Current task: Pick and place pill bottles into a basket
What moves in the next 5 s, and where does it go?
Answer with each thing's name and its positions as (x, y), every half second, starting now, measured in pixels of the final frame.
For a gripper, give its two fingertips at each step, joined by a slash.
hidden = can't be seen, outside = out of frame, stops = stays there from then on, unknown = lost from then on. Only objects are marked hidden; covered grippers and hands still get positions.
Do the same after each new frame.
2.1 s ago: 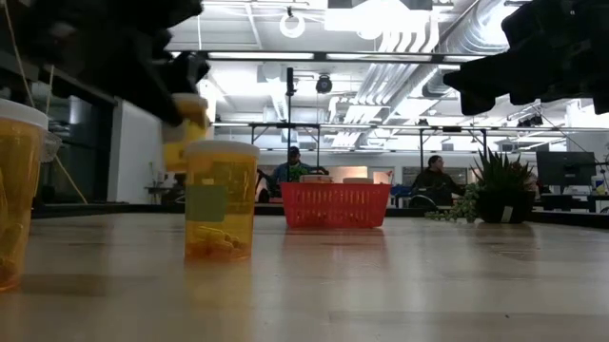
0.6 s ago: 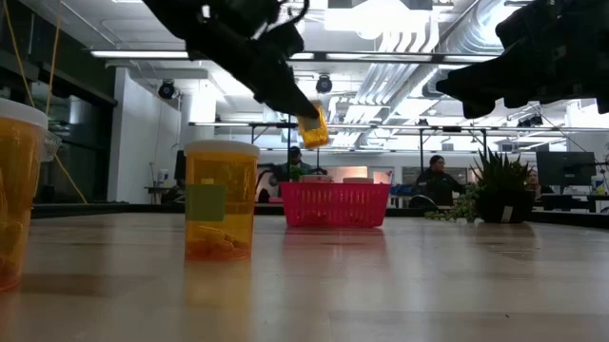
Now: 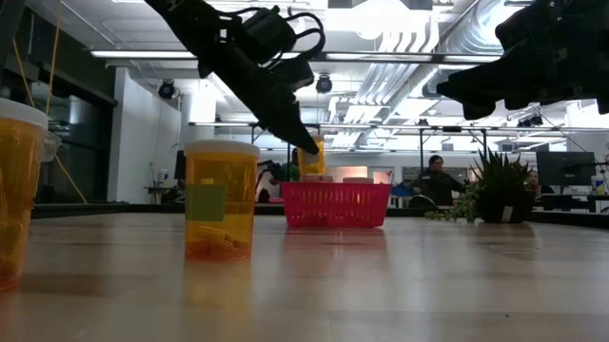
small amber pill bottle: (311, 158) (305, 172) (305, 180) (306, 191) hidden hidden hidden hidden hidden hidden hidden
robot's left gripper: (316, 151)/(317, 151) (311, 159)/(311, 159) (313, 171)/(313, 173) (314, 174)/(315, 176) (315, 172)/(316, 173) (299, 154)/(296, 151) (266, 109)/(256, 102) (201, 67)/(186, 56) outside (123, 70)/(36, 13) (88, 69)/(6, 18)
robot's right gripper: (448, 80)/(437, 88) (448, 80)/(437, 87) (448, 80)/(437, 88) (448, 81)/(437, 89) (449, 82)/(437, 89) (449, 83)/(437, 91) (449, 85)/(438, 93) (450, 89)/(438, 97) (450, 92)/(439, 100) (451, 95)/(439, 103) (451, 97)/(440, 105)

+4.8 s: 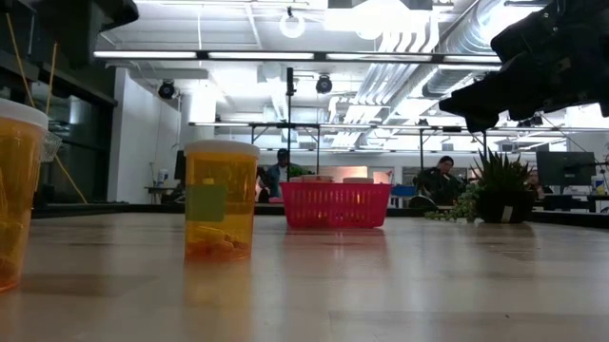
robot's left gripper: (93, 70)/(8, 16) (88, 69)/(9, 19) (144, 63)/(82, 46) (141, 59)/(106, 53) (98, 61)/(87, 58) (88, 79)/(19, 35) (32, 143)/outside (25, 172)/outside (21, 191)/outside outside (18, 189)/outside

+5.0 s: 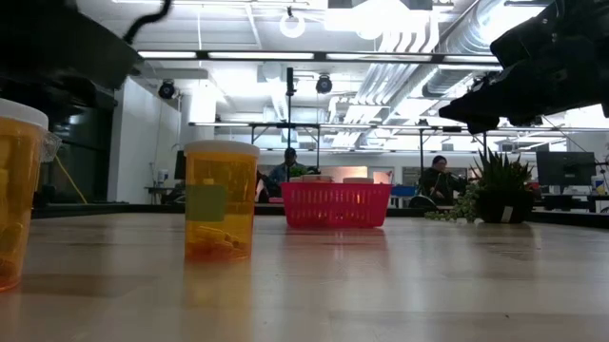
white pill bottle: hidden (101, 146) (164, 131) (248, 114) (305, 105) (326, 125) (330, 148) (331, 161) (330, 167) (331, 168) (337, 183)
robot's left gripper: (18, 189)/outside (90, 165)/(49, 161) (188, 139)/(164, 133) (267, 110)/(253, 103) (318, 101)/(310, 98) (333, 119)/(330, 117) (334, 149)/(330, 150) (333, 163)/(329, 165) (331, 168)/(327, 170) (333, 167)/(329, 169) (337, 165)/(332, 167)
robot's right gripper: (450, 106)/(439, 112) (450, 106)/(439, 112) (450, 107)/(439, 112) (450, 107)/(439, 113) (450, 108)/(439, 113) (450, 108)/(440, 114) (452, 113)/(441, 118) (452, 114)/(441, 120) stops

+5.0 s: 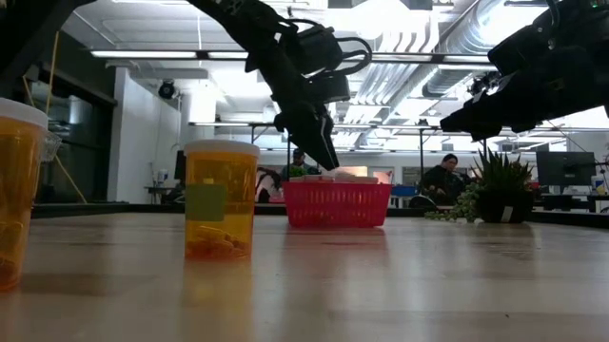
robot's left gripper: (337, 165)/(332, 167) (331, 165)/(326, 169) (328, 98)/(318, 79) (335, 9)/outside (205, 64)/(179, 33) outside outside (69, 33)/outside (86, 111)/outside (84, 110)/outside (86, 82)/outside
robot's right gripper: (451, 119)/(440, 124) (451, 119)/(440, 124) (450, 121)/(440, 126) (449, 119)/(440, 124) (449, 119)/(440, 125) (449, 118)/(439, 123) (450, 123)/(441, 128) (451, 125)/(441, 130) (450, 131)/(441, 135) stops

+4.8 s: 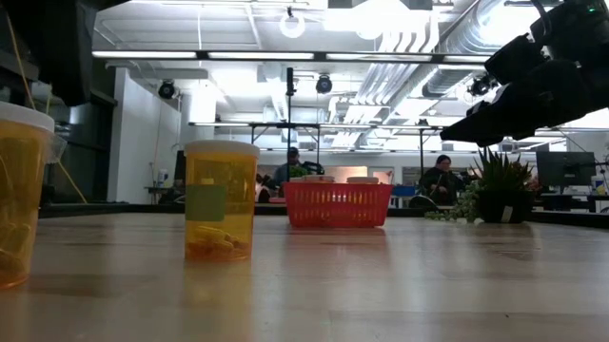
large amber pill bottle: (13, 194) (13, 194) (16, 194) (19, 194) (26, 194) (29, 194) (42, 184) (137, 124) (253, 70) (308, 96) (320, 114)
robot's left gripper: (88, 101)/outside (76, 94)/outside (72, 153)/outside (65, 194)/outside (71, 212)/outside (91, 204)/outside (86, 207)/outside (173, 151)/(119, 146) (276, 90)/(254, 78) (307, 116)/(296, 111) (329, 133)/(321, 127)
robot's right gripper: (448, 132)/(440, 136) (448, 132)/(440, 136) (449, 134)/(441, 138) (449, 134)/(441, 138) (449, 134)/(441, 138) (449, 134)/(441, 138) (449, 134)/(441, 138) (445, 122)/(437, 127) (442, 114)/(435, 119) stops

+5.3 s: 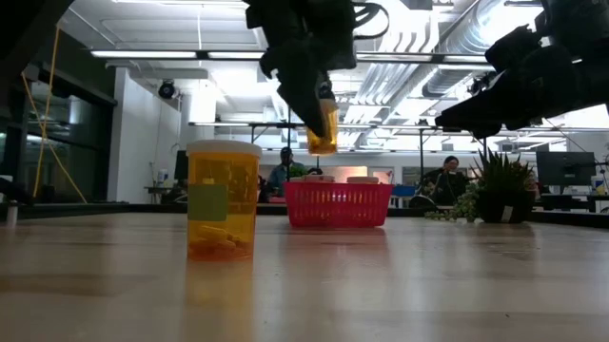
large amber pill bottle: (322, 126) (315, 138) (308, 149) (304, 157) (307, 162) (304, 191) (304, 198) stops
white-capped pill bottle: (319, 199) (322, 199) (326, 199) (331, 199) stops
robot's left gripper: (328, 140)/(320, 134) (302, 149)/(293, 142) (296, 166)/(286, 161) (309, 168)/(300, 165) (315, 167)/(305, 164) (317, 174)/(307, 171) (299, 170)/(288, 167) (267, 131)/(259, 115) (229, 77)/(212, 61) (196, 67)/(174, 51) (186, 67)/(164, 51)
robot's right gripper: (442, 116)/(435, 121) (442, 119)/(436, 124) (443, 121)/(436, 126) (443, 123)/(437, 127) (443, 122)/(437, 127) (443, 122)/(437, 127) (443, 122)/(437, 127) (443, 119)/(436, 125) (471, 66)/(450, 81) (387, 29)/(357, 65) (330, 17)/(297, 58)

